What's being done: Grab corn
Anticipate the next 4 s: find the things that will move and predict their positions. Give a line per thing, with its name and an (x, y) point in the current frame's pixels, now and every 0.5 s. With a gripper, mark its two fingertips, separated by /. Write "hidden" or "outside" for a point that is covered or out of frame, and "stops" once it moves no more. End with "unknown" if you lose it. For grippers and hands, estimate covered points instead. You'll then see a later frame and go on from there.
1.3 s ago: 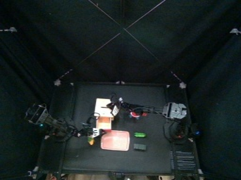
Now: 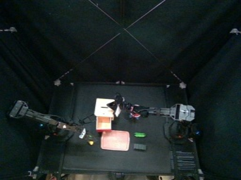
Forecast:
left gripper: (93, 141)/(96, 136) (91, 135)/(94, 130) (90, 129)/(92, 125) (89, 136)/(91, 131) (90, 140)/(93, 135) (92, 142)/(94, 137) stops
right gripper: (107, 105)/(107, 104) (111, 107)/(112, 106) (116, 109)/(117, 108) (119, 110)/(120, 109) stops

